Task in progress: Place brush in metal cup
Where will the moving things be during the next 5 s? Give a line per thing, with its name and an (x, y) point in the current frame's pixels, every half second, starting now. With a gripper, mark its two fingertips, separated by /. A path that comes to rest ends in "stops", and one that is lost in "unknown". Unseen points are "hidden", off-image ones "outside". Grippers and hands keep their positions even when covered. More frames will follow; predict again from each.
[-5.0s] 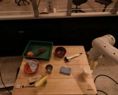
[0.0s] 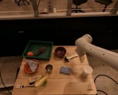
robot's right gripper: (82, 63)/(76, 52) (82, 62)/(76, 52) (82, 61)/(76, 51) (82, 61)/(76, 51) (81, 60)/(75, 51) (81, 61)/(75, 52) (81, 61)/(75, 53) (81, 62)/(75, 53) (81, 62)/(75, 54) (81, 62)/(75, 54) (81, 62)/(76, 55)

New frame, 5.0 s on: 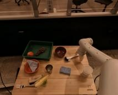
robot's right gripper: (81, 62)/(76, 55) (80, 61)/(77, 56) (80, 58)/(79, 57) (81, 60)/(78, 56) (81, 61)/(77, 56) (81, 61)/(78, 57) (81, 61)/(78, 57) (81, 60)/(78, 57) (81, 61)/(78, 57) (81, 61)/(78, 58) (80, 61)/(78, 58)

